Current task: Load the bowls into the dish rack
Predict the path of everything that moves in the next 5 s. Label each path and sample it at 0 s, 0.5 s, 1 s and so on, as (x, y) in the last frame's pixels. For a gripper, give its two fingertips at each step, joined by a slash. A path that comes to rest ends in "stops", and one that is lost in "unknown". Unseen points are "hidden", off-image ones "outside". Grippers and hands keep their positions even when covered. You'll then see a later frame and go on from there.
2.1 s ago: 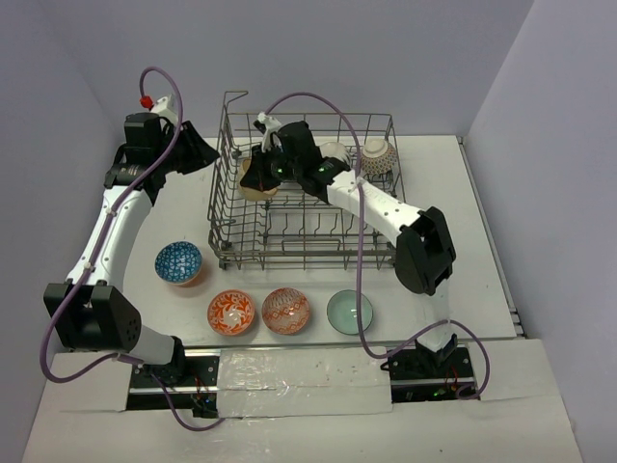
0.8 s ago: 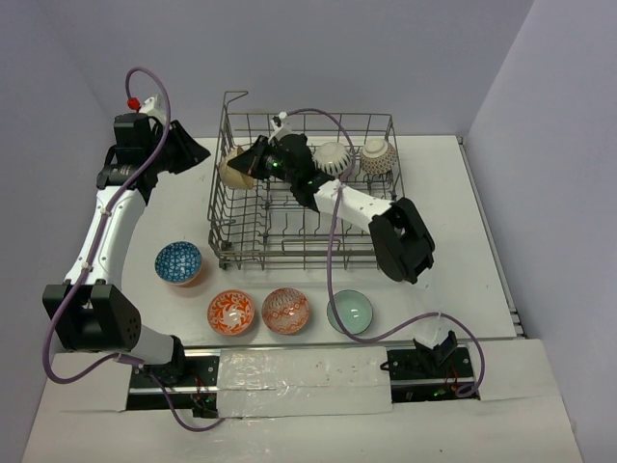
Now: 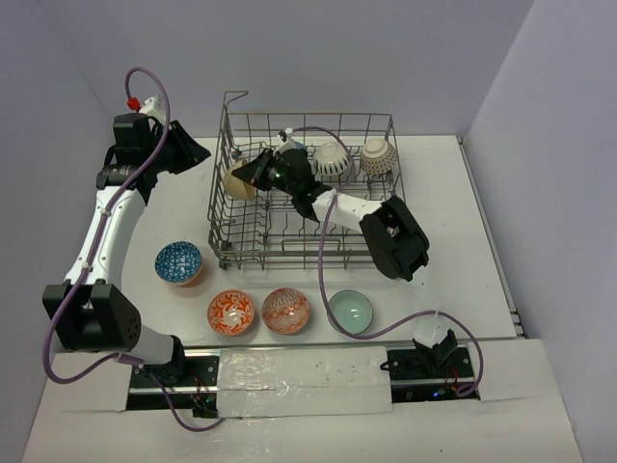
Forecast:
robot's right gripper: (234, 171)/(234, 171) (238, 179)/(238, 179) (241, 181)/(242, 181) (252, 170)/(256, 171) (246, 167)/(250, 168) (235, 171)/(239, 172) (235, 179)/(238, 180) (235, 183)/(235, 183) (237, 184)/(237, 184) (247, 184)/(247, 184) (256, 186)/(256, 186)

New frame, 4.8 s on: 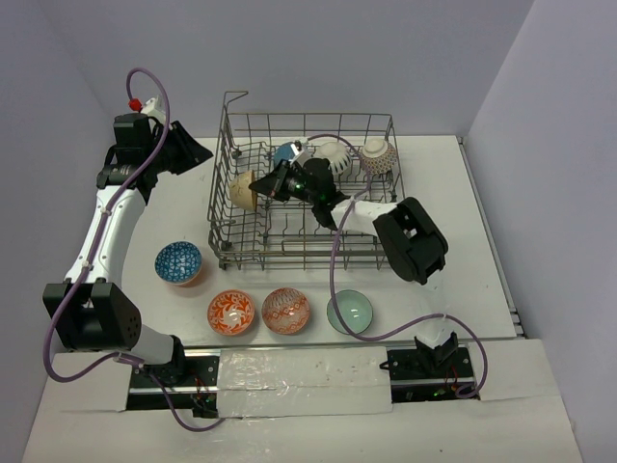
robot's left gripper: (205, 156)/(211, 153) (206, 157)/(212, 154) (206, 159)/(212, 156) (206, 159)/(212, 156) (212, 164)/(219, 161) (216, 171)/(222, 169) stops
robot's right gripper: (251, 185)/(251, 185) (261, 188)/(261, 188) (269, 193)/(269, 193) (273, 197)/(273, 197) (271, 190)/(271, 190) (271, 193)/(271, 193) (250, 187)/(251, 187) (245, 206)/(246, 206) (236, 205)/(237, 204) (242, 201)/(242, 201) (238, 190)/(238, 190)

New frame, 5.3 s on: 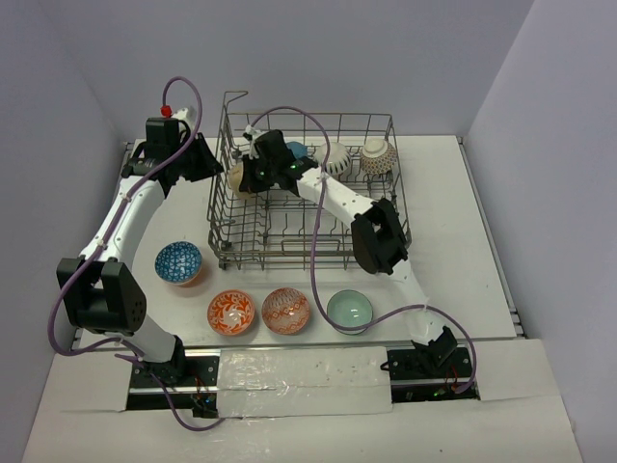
tan bowl: (244, 179) (244, 172) (245, 166) (246, 162) (247, 156) (248, 152) stops
robot's left gripper: (217, 170)/(222, 169) (217, 170)/(221, 169) (217, 170)/(222, 168) (217, 170)/(222, 168) (217, 170)/(222, 168) (217, 169)/(222, 168) (217, 169)/(222, 168) (218, 169)/(222, 168) (216, 169)/(222, 168) (205, 162)/(214, 159) (187, 154)/(196, 150)
robot's right gripper: (240, 188)/(240, 188) (246, 182)/(246, 182) (249, 179)/(249, 179) (249, 167)/(249, 167) (251, 166)/(251, 166) (252, 167)/(253, 167) (247, 171)/(252, 170) (257, 156)/(262, 154) (267, 178)/(272, 175) (278, 215)/(283, 208) (264, 244)/(268, 235)

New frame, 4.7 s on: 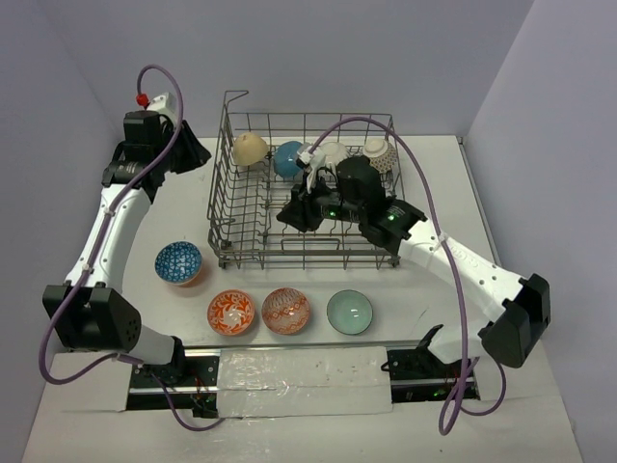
robot's left gripper: (200, 157)/(209, 154) (168, 150)/(177, 145) (115, 148)/(124, 141) (89, 151)/(99, 142) (88, 152)/(98, 142) (88, 152)/(97, 143) (90, 152)/(98, 144) stops
robot's right gripper: (276, 217)/(282, 210) (254, 256)/(258, 246) (212, 276)/(215, 264) (193, 287)/(195, 275) (190, 308)/(192, 294) (186, 298)/(189, 283) (184, 294)/(187, 277) (181, 291)/(185, 272) (183, 287)/(186, 272) (183, 283)/(185, 272) (180, 276)/(181, 274)

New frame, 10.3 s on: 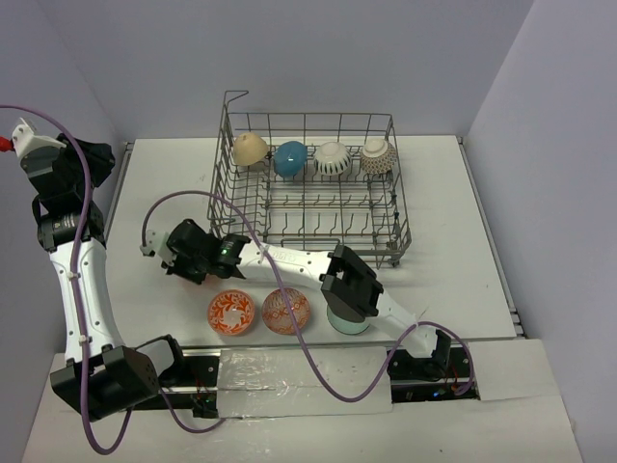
blue patterned bowl: hidden (191, 254) (190, 253) (185, 252) (178, 249) (177, 238) (178, 229) hidden hidden hidden (293, 164)
robot's right gripper: (183, 274)/(183, 273) (183, 271)/(183, 269) (182, 270)/(183, 269) (176, 269)/(177, 268) (171, 266)/(171, 265) (169, 258)/(170, 257) (173, 247)/(174, 246) (196, 224)/(197, 223) (247, 176)/(248, 175) (273, 166)/(274, 165) (279, 160)/(280, 159)

